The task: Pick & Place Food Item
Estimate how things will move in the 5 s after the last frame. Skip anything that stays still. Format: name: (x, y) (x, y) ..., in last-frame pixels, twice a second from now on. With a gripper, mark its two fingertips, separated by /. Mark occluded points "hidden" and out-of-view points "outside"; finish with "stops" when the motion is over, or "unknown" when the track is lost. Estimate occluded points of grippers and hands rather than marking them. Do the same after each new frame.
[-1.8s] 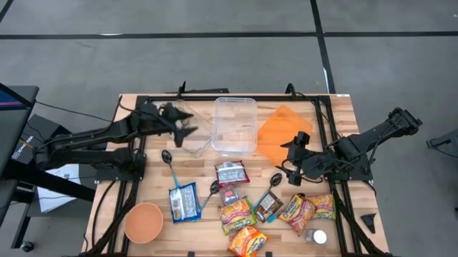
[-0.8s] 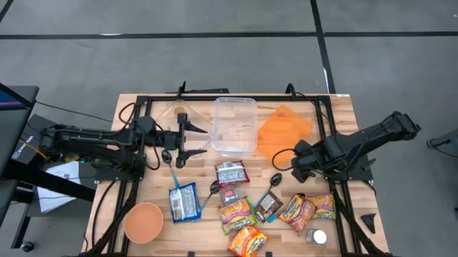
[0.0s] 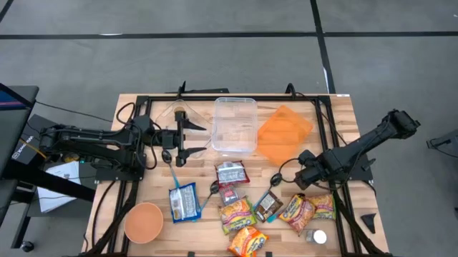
small glass spice jar: hidden hidden hidden hidden hidden (274, 159) (252, 151) (242, 151) (234, 149) (231, 147) (230, 146)
robot's left gripper: (207, 130)/(207, 148) (207, 130)/(207, 148) (207, 130)/(207, 148) (207, 130)/(207, 148) (207, 131)/(207, 148) (215, 138)/(214, 154) (228, 141)/(229, 156) (231, 142)/(233, 163) (230, 142)/(233, 162) (230, 138)/(233, 152) (230, 139)/(232, 150)
robot's right gripper: (301, 178)/(314, 167) (302, 177)/(313, 168) (301, 179)/(312, 170) (304, 177)/(309, 172) (297, 176)/(302, 171) (275, 164)/(278, 156) (256, 158)/(258, 148) (243, 157)/(244, 147) (236, 155)/(236, 145) stops

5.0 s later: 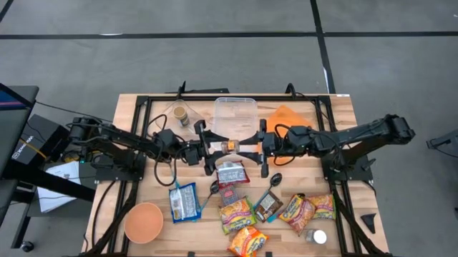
small glass spice jar: (230, 146) (230, 194) (195, 248) (192, 240) (188, 233) stops
robot's left gripper: (230, 139)/(232, 150) (231, 138)/(232, 144) (229, 139)/(229, 140) (217, 143)/(218, 143) (217, 146)/(217, 146) (210, 134)/(211, 139) (193, 122)/(197, 134) (190, 123)/(194, 137) (190, 134)/(193, 150) (189, 139)/(191, 155) (189, 141)/(191, 156)
robot's right gripper: (236, 153)/(236, 145) (236, 149)/(236, 149) (237, 154)/(237, 154) (244, 156)/(244, 156) (245, 157)/(245, 157) (241, 175)/(240, 172) (222, 198)/(217, 183) (208, 233)/(201, 218) (188, 243)/(185, 225) (188, 242)/(186, 225) (189, 239)/(188, 222)

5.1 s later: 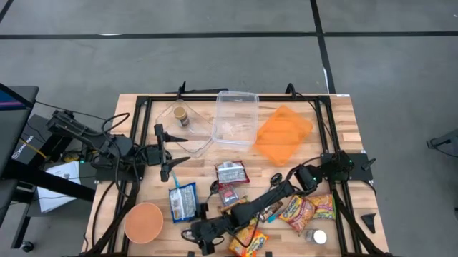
small glass spice jar: (188, 233) (188, 233) (188, 233) hidden hidden (230, 203) (226, 200) (218, 201) (217, 199) (216, 194) (205, 162)
robot's left gripper: (189, 141)/(191, 156) (189, 141)/(191, 157) (189, 141)/(191, 157) (189, 141)/(191, 156) (188, 158)/(187, 174) (210, 180)/(208, 195) (218, 190)/(215, 206) (218, 191)/(215, 206) (217, 195)/(215, 205) (217, 191)/(215, 201) (199, 155)/(201, 165)
robot's right gripper: (189, 240)/(188, 222) (191, 240)/(189, 223) (189, 236)/(189, 226) (189, 237)/(189, 227) (210, 220)/(211, 210) (224, 205)/(228, 196) (223, 202)/(227, 192) (217, 205)/(220, 195) (217, 205)/(220, 195) (215, 205)/(221, 190) (233, 196)/(245, 179)

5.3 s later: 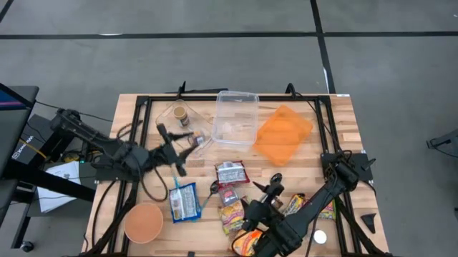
robot's left gripper: (194, 131)/(199, 140) (191, 97)/(197, 106) (189, 116)/(192, 124) (191, 130)/(192, 138) (192, 135)/(193, 143) (191, 139)/(192, 146) (191, 140)/(192, 147) (191, 139)/(192, 147) (193, 140)/(194, 149) (193, 134)/(194, 142) (190, 138)/(189, 148)

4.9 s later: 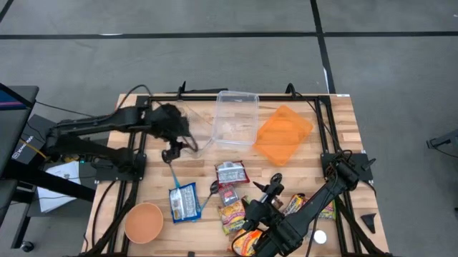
blue-handled spoon: (171, 168) (171, 168) (171, 168) (171, 168) (171, 168) (171, 168) (169, 170) (169, 168) (170, 168) (174, 171) (180, 173)
robot's left gripper: (191, 137)/(190, 147) (189, 138)/(188, 148) (172, 147)/(174, 155) (157, 148)/(164, 154) (159, 155)/(167, 159) (166, 165)/(172, 166) (168, 166)/(169, 166) (169, 163)/(170, 163) (171, 165)/(171, 165) (176, 169)/(176, 169) (180, 171)/(180, 171)

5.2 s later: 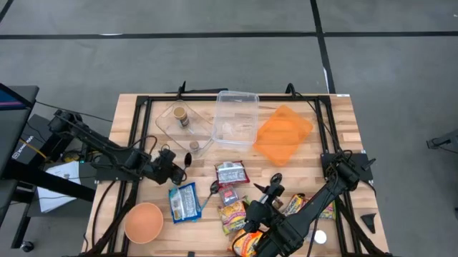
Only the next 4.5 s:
blue-handled spoon: (182, 173) (187, 175) (191, 175) (208, 178) (219, 179) (220, 178) (221, 177) (226, 180) stops
robot's left gripper: (184, 171)/(184, 171) (191, 172)/(191, 172) (194, 174)/(194, 174) (212, 173)/(212, 173) (228, 172)/(228, 172) (224, 177)/(224, 177) (230, 173)/(230, 174) (235, 178)/(235, 178) stops
robot's right gripper: (243, 200)/(254, 183) (243, 200)/(254, 183) (241, 198)/(253, 182) (238, 193)/(252, 178) (233, 188)/(250, 173) (229, 181)/(246, 168) (228, 185)/(245, 171) (225, 177)/(242, 165) (229, 174)/(237, 168) (233, 172)/(233, 172)

